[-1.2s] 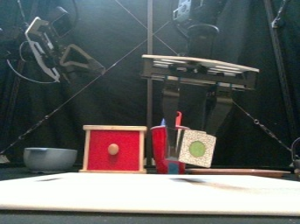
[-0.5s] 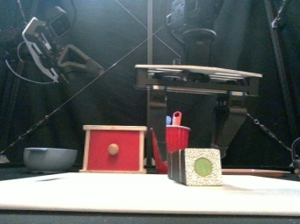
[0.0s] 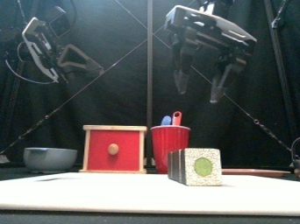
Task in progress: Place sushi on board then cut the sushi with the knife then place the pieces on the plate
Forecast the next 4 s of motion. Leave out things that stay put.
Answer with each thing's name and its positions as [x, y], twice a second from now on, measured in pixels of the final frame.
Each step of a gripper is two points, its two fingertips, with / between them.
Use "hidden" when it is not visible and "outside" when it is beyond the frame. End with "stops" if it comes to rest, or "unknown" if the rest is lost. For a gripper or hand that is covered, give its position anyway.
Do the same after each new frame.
robot's left gripper: [94, 64]/[94, 63] [94, 64]/[93, 64] [94, 67]/[94, 66] [95, 67]/[95, 67] [95, 67]/[95, 67] [94, 69]/[94, 69] [93, 71]/[93, 71] stops
robot's right gripper: [181, 85]/[213, 94] [186, 70]/[202, 82] [188, 76]/[196, 88] [178, 91]/[182, 103] [171, 101]/[172, 114] [175, 112]/[176, 124] [176, 114]/[176, 126] stops

